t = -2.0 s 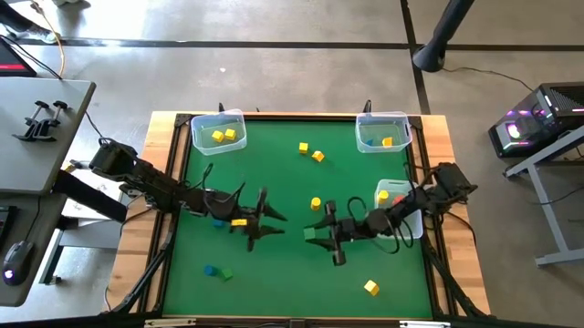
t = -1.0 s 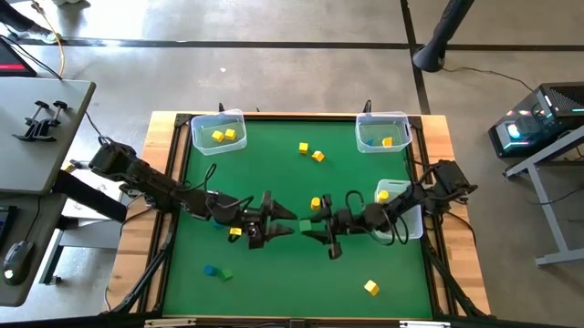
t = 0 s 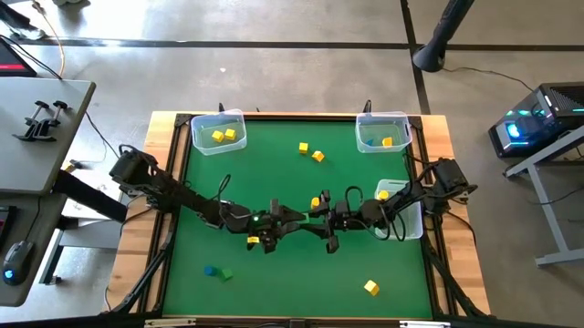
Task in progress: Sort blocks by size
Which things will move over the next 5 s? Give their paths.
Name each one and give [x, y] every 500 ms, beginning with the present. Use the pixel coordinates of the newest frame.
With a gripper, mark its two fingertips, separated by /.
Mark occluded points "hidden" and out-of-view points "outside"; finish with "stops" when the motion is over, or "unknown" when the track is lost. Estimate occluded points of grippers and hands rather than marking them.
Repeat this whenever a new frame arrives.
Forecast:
green rectangular block: [303, 218] [302, 219] [302, 220] [290, 209] [254, 172] [208, 143] hidden hidden hidden hidden hidden
robot's left gripper: [306, 219]/[304, 227] [306, 217]/[305, 224] [305, 220]/[304, 226] [293, 208]/[295, 214] [256, 171]/[260, 177] [222, 150]/[227, 155] [207, 133]/[212, 137] [209, 140]/[213, 143] [211, 142]/[218, 147] [214, 135]/[222, 140] [241, 137]/[247, 145]
robot's right gripper: [300, 224]/[299, 216] [300, 225]/[299, 216] [298, 227]/[297, 215] [301, 219]/[304, 206] [305, 222]/[307, 208] [305, 220]/[308, 205] [305, 220]/[308, 205] [305, 220]/[308, 206] [305, 220]/[308, 206] [305, 220]/[308, 206] [307, 209]/[312, 196]

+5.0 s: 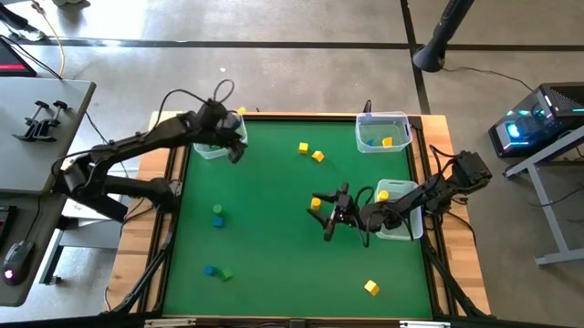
small yellow cube: [318, 156] [318, 156] [318, 156] [318, 156] [318, 156] [318, 156] [318, 156] hidden hidden hidden [379, 140]
robot's left gripper: [241, 137]/[247, 145] [275, 170]/[276, 181] [278, 185]/[279, 197] [279, 185]/[281, 196] [279, 185]/[280, 196] stops
robot's right gripper: [307, 209]/[312, 196] [318, 209]/[326, 195] [327, 187]/[335, 174] [320, 165]/[327, 154] [313, 158]/[323, 147] [314, 161]/[322, 151] [322, 161]/[325, 155] [352, 139]/[357, 134] [374, 130]/[380, 128] [375, 139]/[384, 136] [374, 132]/[383, 129]

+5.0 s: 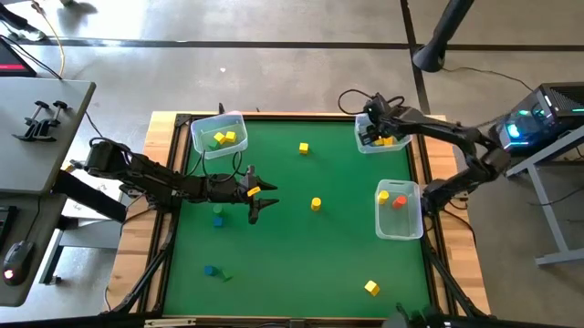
yellow cylinder: [316, 203] [316, 203] [316, 203] [316, 203] [316, 203] [322, 206] [358, 208] [383, 198] [385, 205] stops
robot's right gripper: [374, 132]/[383, 129] [348, 155]/[355, 148] [344, 224]/[347, 213] [322, 214]/[327, 201] [311, 210]/[314, 197] [310, 208]/[312, 202] [357, 205]/[362, 200] [380, 199]/[386, 196] [377, 202]/[388, 196] [357, 234]/[364, 222] [365, 290]/[374, 278]

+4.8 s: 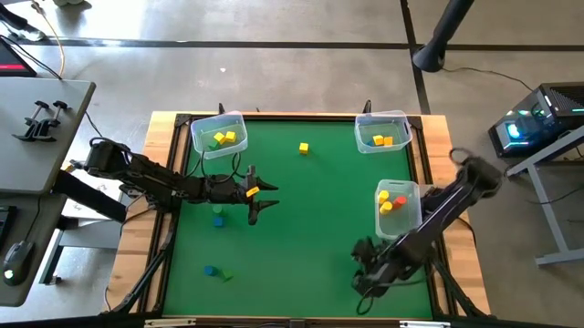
robot's left gripper: [279, 190]/[280, 202] [279, 192]/[279, 204] [279, 197]/[278, 209] [279, 197]/[278, 209] [279, 197]/[278, 209] [279, 197]/[278, 209] [279, 197]/[278, 209] [278, 200]/[278, 212] [278, 196]/[279, 208] [278, 198]/[278, 210] [276, 201]/[277, 214]
robot's right gripper: [356, 276]/[364, 265] [369, 294]/[379, 284] [374, 290]/[378, 285] [368, 279]/[370, 277] [362, 278]/[367, 265] [356, 276]/[359, 267] [346, 271]/[348, 263] [347, 178]/[352, 171] [373, 125]/[381, 123] [373, 135]/[380, 132] [375, 122]/[384, 118]

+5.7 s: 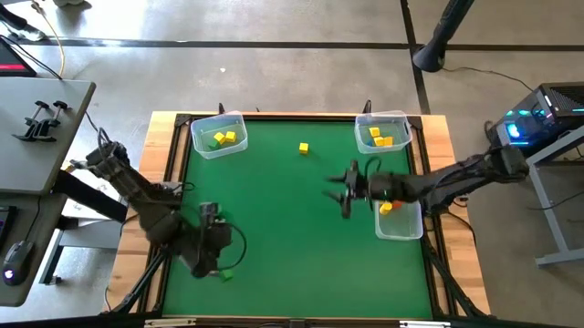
blue cylinder: hidden [211, 271] hidden hidden hidden [246, 224] [260, 214] [262, 217] [286, 212] [349, 202] hidden
robot's left gripper: [230, 228]/[229, 242] [200, 257]/[202, 269] [209, 260]/[211, 276] [210, 263]/[211, 277] [213, 265]/[213, 271] [246, 222]/[247, 229] [259, 211]/[259, 218] [259, 214]/[259, 221] stops
robot's right gripper: [321, 189]/[324, 179] [315, 213]/[317, 202] [312, 219]/[312, 207] [312, 219]/[312, 207] [311, 219]/[312, 207] [297, 229]/[296, 217] [268, 219]/[269, 206] [262, 228]/[262, 215] [279, 216]/[281, 208] [386, 212]/[393, 207] [397, 219]/[403, 214]

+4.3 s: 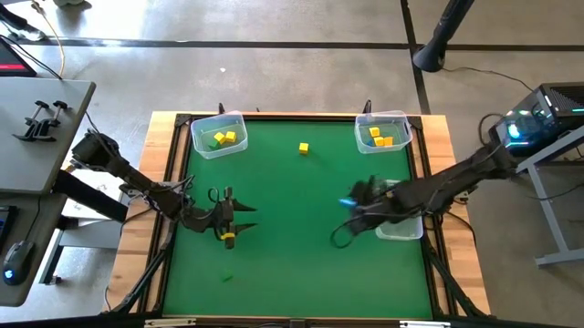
blue cylinder: [349, 202] hidden hidden hidden [399, 211] hidden hidden hidden hidden hidden hidden
robot's left gripper: [257, 212]/[257, 224] [257, 211]/[257, 224] [257, 211]/[257, 224] [257, 211]/[258, 224] [246, 204]/[248, 213] [213, 209]/[218, 218] [212, 204]/[221, 216] [217, 204]/[223, 212] [221, 206]/[224, 210] [236, 201]/[238, 206] [230, 204]/[232, 209]
robot's right gripper: [347, 208]/[352, 203] [404, 217]/[410, 212] [394, 219]/[400, 214] [396, 217]/[406, 208] [352, 181]/[362, 170] [308, 212]/[311, 198] [303, 218]/[305, 204] stops

